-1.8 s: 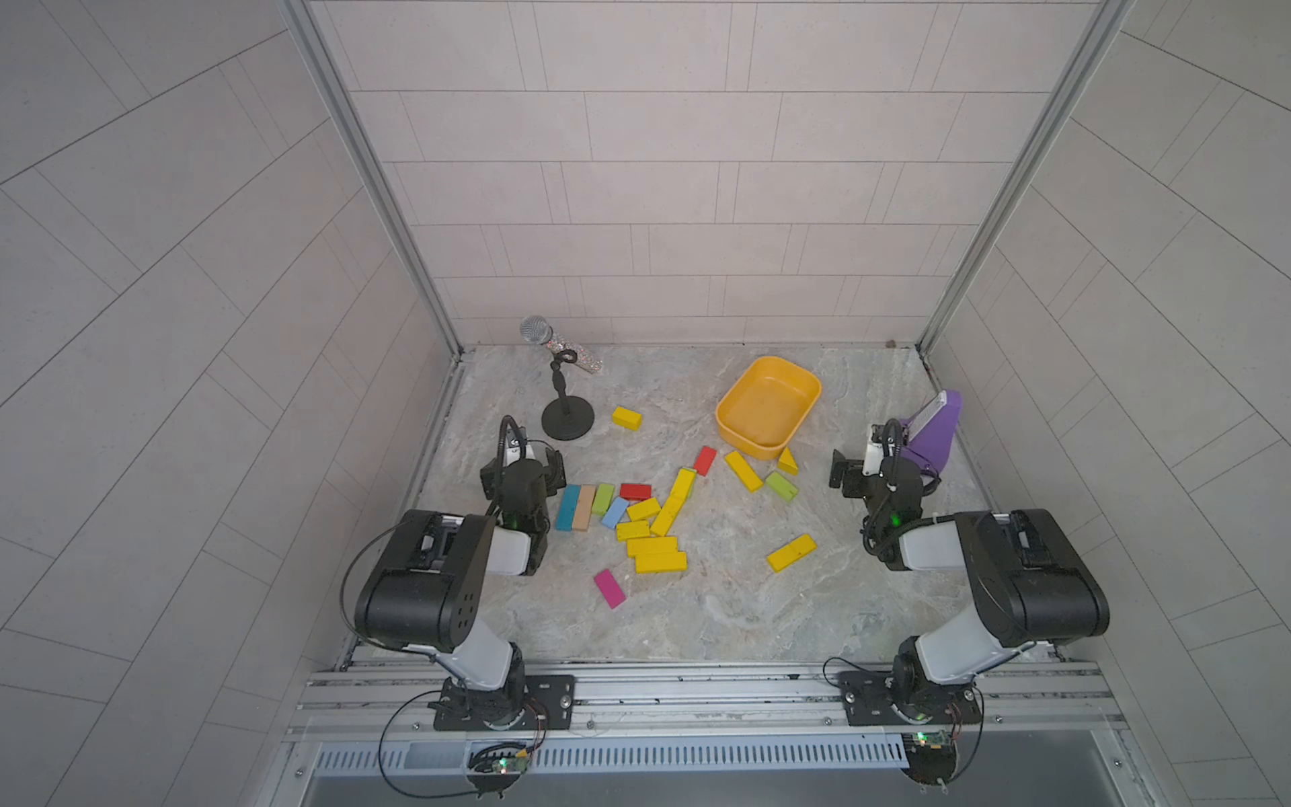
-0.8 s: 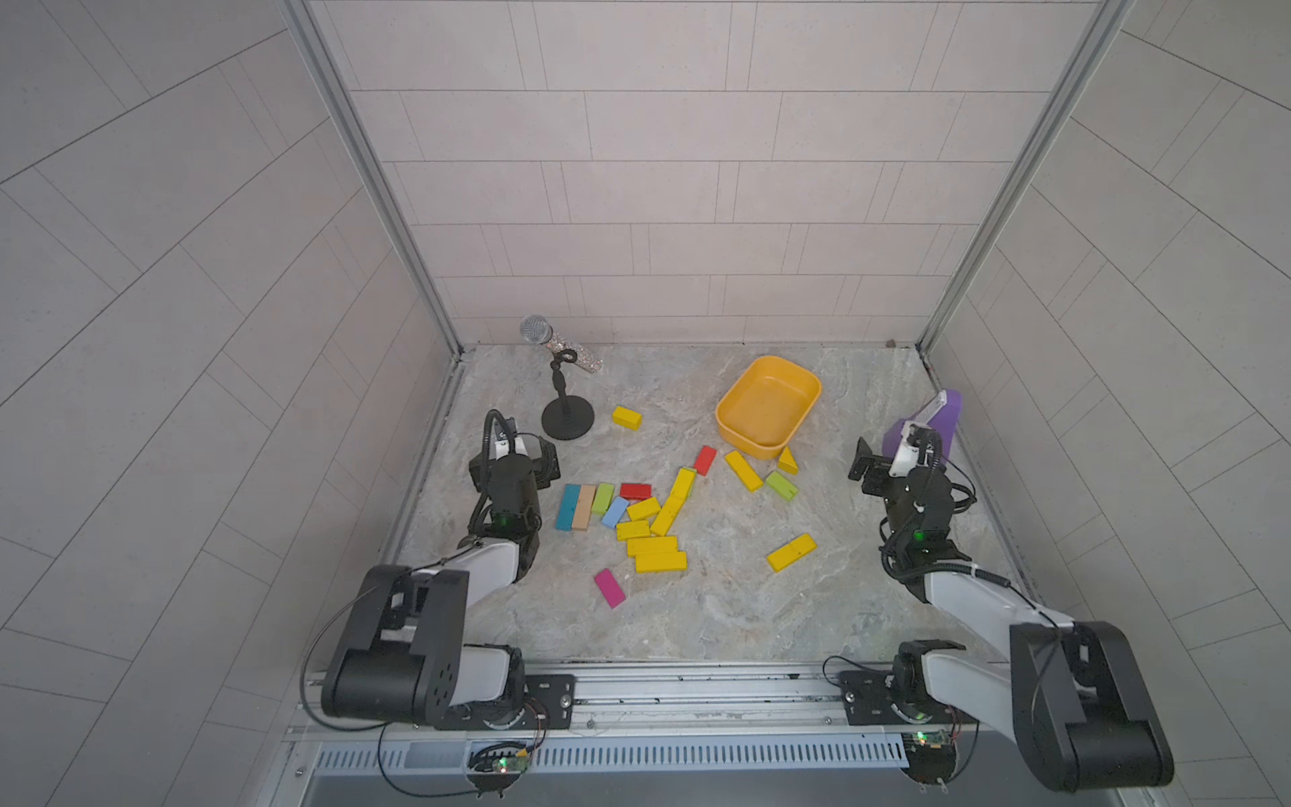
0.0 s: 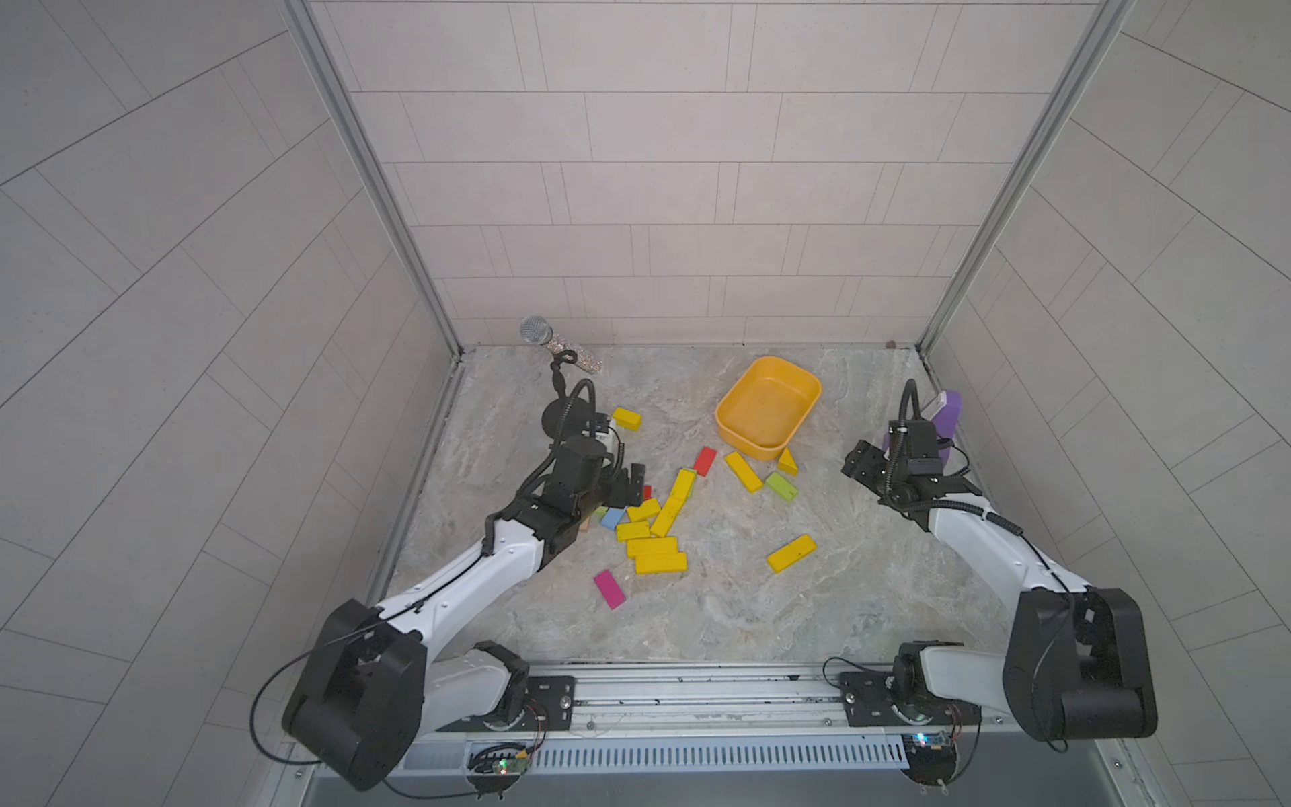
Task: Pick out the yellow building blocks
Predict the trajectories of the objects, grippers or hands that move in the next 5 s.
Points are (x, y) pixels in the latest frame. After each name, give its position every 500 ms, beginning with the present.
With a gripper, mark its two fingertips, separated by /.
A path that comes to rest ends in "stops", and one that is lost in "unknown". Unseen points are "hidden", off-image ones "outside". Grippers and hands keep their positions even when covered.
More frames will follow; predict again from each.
yellow plastic tub: (769, 406) (769, 406) (769, 406) (769, 406) (769, 406) (769, 406) (767, 410) (742, 426) (733, 435) stops
long yellow block: (744, 472) (744, 472) (744, 472) (744, 472) (744, 472) (744, 472) (744, 472) (740, 490) (738, 499) stops
left gripper: (605, 466)/(641, 470) (661, 474)/(694, 484) (669, 478)/(698, 490) (673, 480)/(693, 489) (674, 477)/(692, 485) (669, 470)/(687, 476) (663, 466)/(681, 472) (662, 466)/(680, 472) (684, 450)/(702, 454) (709, 447)/(727, 451) (716, 449)/(734, 452)
right gripper: (849, 462)/(888, 468) (845, 463)/(881, 471) (847, 465)/(884, 474) (849, 468)/(885, 476) (848, 460)/(882, 468) (805, 424)/(833, 435) (790, 427)/(805, 434) (769, 444)/(781, 447) (765, 448)/(780, 450) (797, 453)/(822, 458) (821, 460)/(853, 467)

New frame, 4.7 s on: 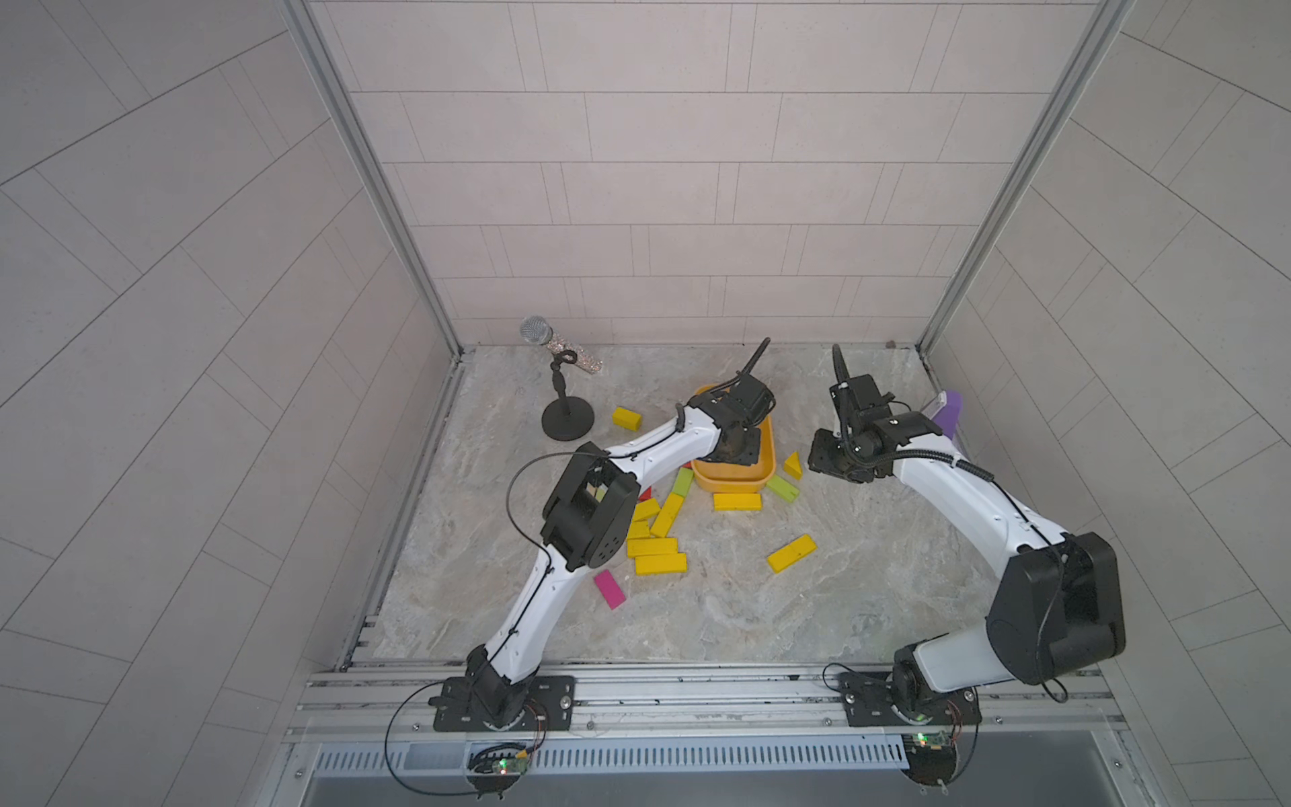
yellow triangular block: (793, 466) (793, 466) (793, 466) (793, 466) (793, 466) (793, 466) (793, 466) (793, 466) (793, 467) (797, 470) (813, 446)
left gripper: (718, 448)/(736, 452) (714, 450)/(732, 452) (701, 436)/(733, 440) (653, 419)/(689, 424) (593, 436)/(630, 437) (570, 448)/(608, 446) stops
right gripper: (813, 456)/(843, 462) (827, 462)/(859, 470) (819, 459)/(851, 467) (806, 453)/(836, 461) (804, 451)/(834, 459) (800, 448)/(831, 456) (788, 441)/(820, 451) (784, 453)/(814, 461) (783, 460)/(808, 468) (789, 464)/(805, 468) (803, 440)/(819, 444)

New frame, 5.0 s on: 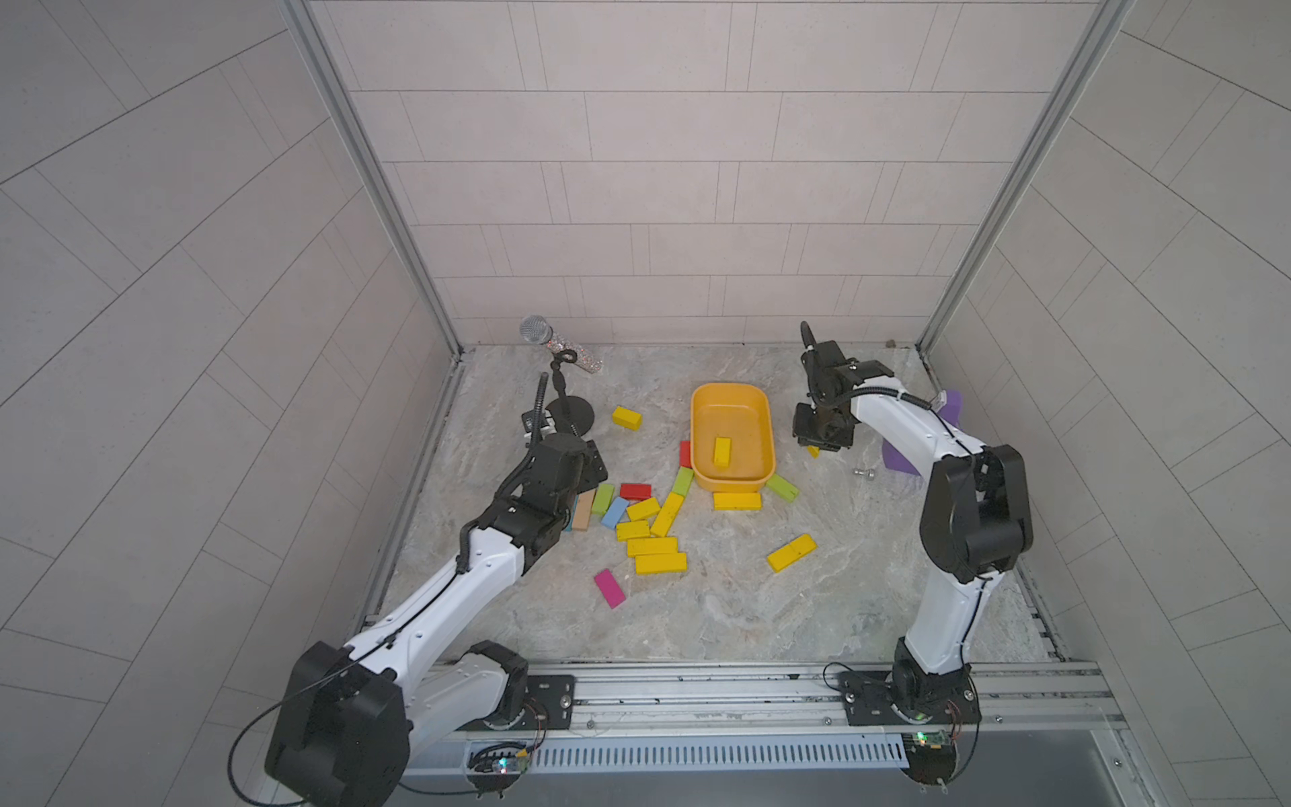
yellow triangular block: (813, 446) hidden hidden hidden hidden hidden (746, 448) stops
long yellow block: (791, 551) (791, 551) (791, 551) (791, 551) (791, 551) (791, 551) (791, 551) (791, 551) (793, 555) (789, 487) (745, 428)
right gripper: (803, 440)/(819, 444) (746, 434)/(762, 436) (741, 438)/(758, 440) (739, 444)/(757, 444) (748, 461)/(767, 466) (765, 489)/(786, 504) (783, 517)/(806, 541) (793, 532)/(813, 557) (798, 538)/(811, 555) (791, 471)/(805, 485) (742, 415)/(760, 424)

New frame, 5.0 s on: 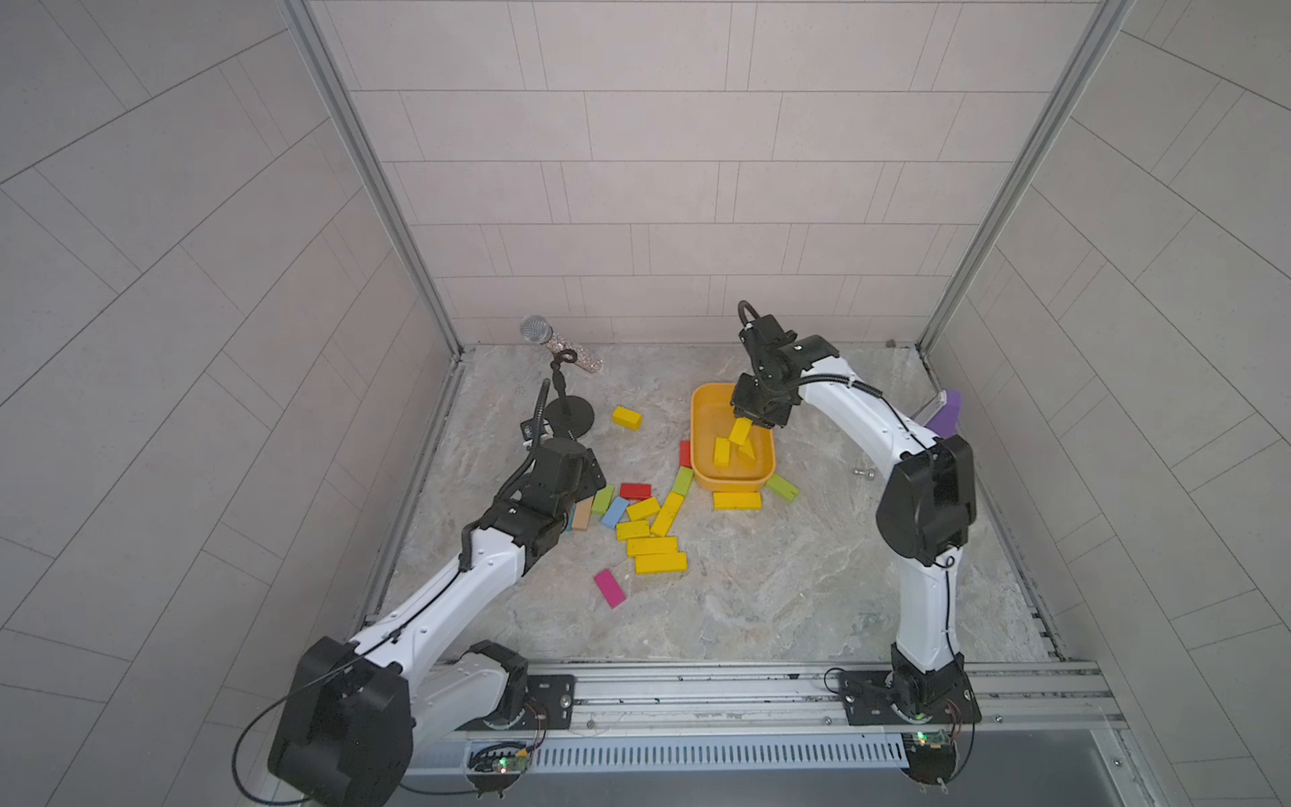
long yellow block: (742, 424) (714, 448) (710, 453) stops
left gripper: (561, 462)/(599, 460) (555, 464)/(591, 460) (556, 465)/(593, 462) (557, 467)/(596, 465) (559, 468)/(597, 466) (559, 468)/(597, 466) (550, 469)/(588, 470) (535, 471)/(573, 477) stops
right gripper: (738, 412)/(756, 420) (708, 436)/(726, 440) (711, 420)/(736, 424) (720, 409)/(746, 416) (739, 419)/(759, 447) (728, 462)/(757, 493) (705, 504)/(730, 531) (684, 533)/(697, 562) (674, 551)/(682, 577) (670, 559)/(672, 581) (664, 563)/(662, 585)

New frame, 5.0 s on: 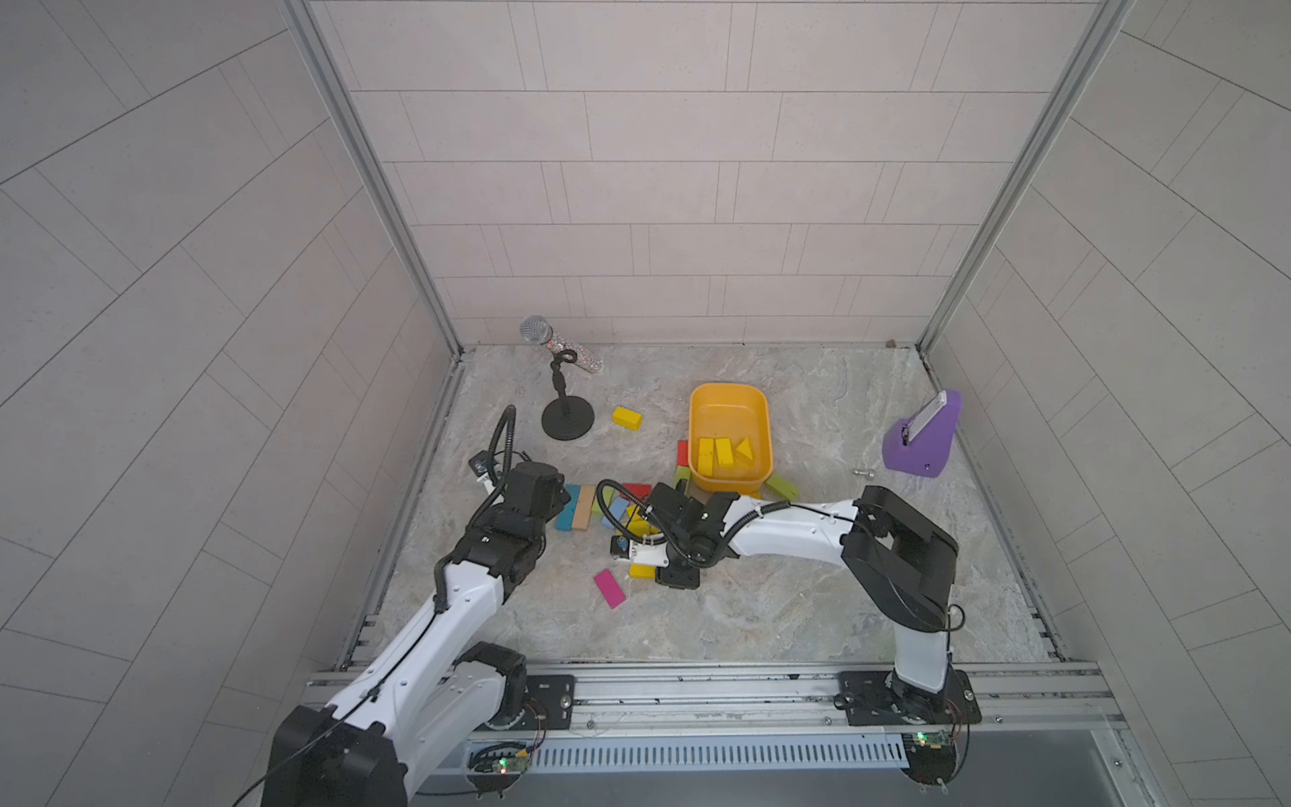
long yellow block: (654, 573) (656, 565) (683, 509) (718, 442) hidden hidden hidden (710, 448) stops
left gripper: (526, 472)/(565, 480) (526, 472)/(565, 480) (526, 472)/(564, 480) (524, 472)/(562, 480) (522, 472)/(561, 480) (522, 472)/(561, 480) (540, 470)/(575, 477) (557, 468)/(589, 474) (629, 514)/(651, 535) (648, 531)/(654, 563) (650, 534)/(652, 559)
right gripper: (664, 563)/(662, 585) (668, 557)/(666, 578) (697, 509)/(689, 523) (728, 447)/(711, 454) (722, 444)/(704, 450) (722, 448)/(698, 454) (756, 451)/(733, 461) (791, 454)/(768, 468) (803, 446)/(781, 460) stops

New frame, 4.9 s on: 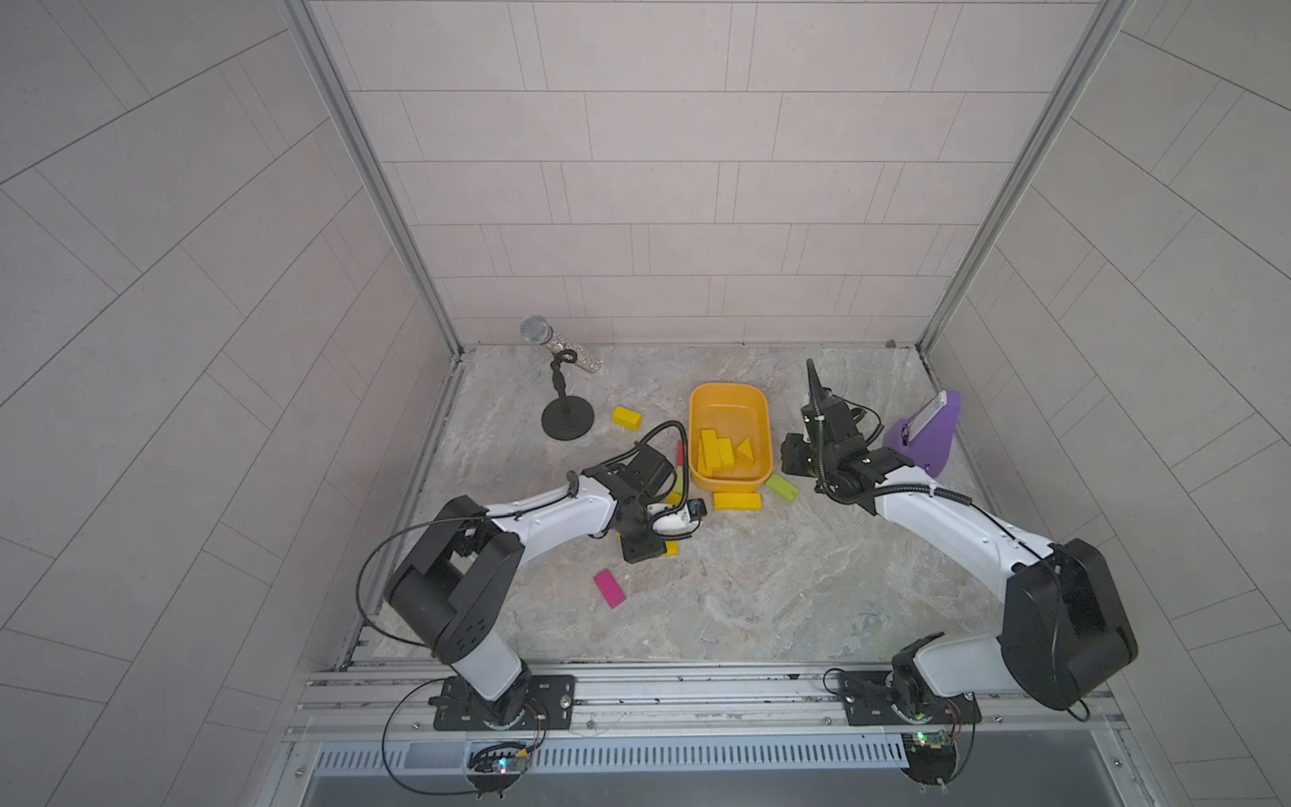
long yellow block: (652, 547) (654, 549) (654, 547) (662, 529) (701, 466) (720, 432) hidden hidden hidden hidden hidden
left gripper: (650, 533)/(652, 559) (650, 539)/(652, 561) (650, 537)/(652, 557) (654, 521)/(658, 541) (689, 463)/(701, 477) (712, 430)/(728, 439) (722, 430)/(738, 437) (730, 435)/(748, 441) (732, 435)/(753, 441) stops
right gripper: (807, 450)/(785, 464) (807, 450)/(785, 464) (807, 450)/(785, 464) (817, 454)/(795, 468) (829, 456)/(807, 470) (836, 460)/(813, 474) (841, 461)/(818, 476) (844, 465)/(822, 479) stops

